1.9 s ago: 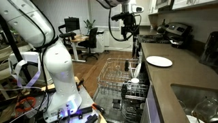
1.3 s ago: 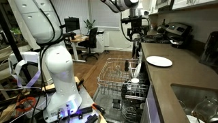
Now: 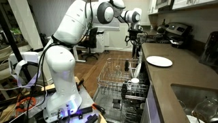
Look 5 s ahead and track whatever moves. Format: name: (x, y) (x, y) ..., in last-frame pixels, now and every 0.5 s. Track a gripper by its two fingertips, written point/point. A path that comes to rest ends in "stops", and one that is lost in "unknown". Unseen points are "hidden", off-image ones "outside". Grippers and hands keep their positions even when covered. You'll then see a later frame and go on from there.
white plate: (131, 70) (131, 70) (131, 70) (131, 70) (131, 70) (131, 70) (132, 70) (132, 70) (131, 67) (130, 64) (128, 60)
gripper: (135, 47)/(127, 46) (135, 48)/(127, 47) (132, 54)/(124, 53) (131, 61)/(124, 60) (132, 65)/(125, 64) (132, 66)/(128, 65) (133, 65)/(131, 65) (130, 64)/(130, 64) (130, 61)/(130, 61) (129, 58)/(129, 58) (127, 53)/(126, 53)

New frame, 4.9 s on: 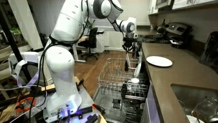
white plate: (128, 60) (128, 54) (128, 53) (129, 51) (131, 49) (133, 48) (137, 48) (144, 48) (149, 51) (151, 52) (151, 54)
gripper: (127, 54)/(127, 54) (126, 49)/(125, 49) (125, 46)/(125, 46) (125, 45)/(125, 45) (127, 44)/(126, 44) (128, 43)/(127, 43) (132, 43)/(131, 44) (138, 43)/(138, 43) (143, 44)/(142, 45) (146, 48)/(145, 48) (145, 49)/(145, 49)

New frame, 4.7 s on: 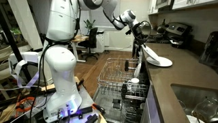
white plate: (151, 53) (151, 56) (154, 57) (157, 57) (159, 58) (159, 58) (160, 58) (160, 59) (161, 59) (163, 59) (163, 59)
white plate: (159, 61) (159, 61) (160, 61) (160, 61) (160, 61) (160, 61) (161, 62) (162, 62) (162, 62) (164, 62) (164, 62)
gripper: (146, 48)/(145, 48) (145, 50)/(145, 50) (148, 51)/(147, 52) (150, 52)/(150, 52) (151, 52)/(151, 53) (151, 53)/(151, 53) (152, 53)/(152, 54) (153, 54)/(152, 54) (153, 54)/(152, 55) (155, 54)/(155, 54) (156, 54)/(154, 56)

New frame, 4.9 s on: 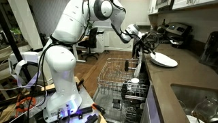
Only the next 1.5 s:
gripper: (156, 54)/(154, 55) (156, 54)/(153, 57) (156, 53)/(151, 57) (151, 50)/(146, 53)

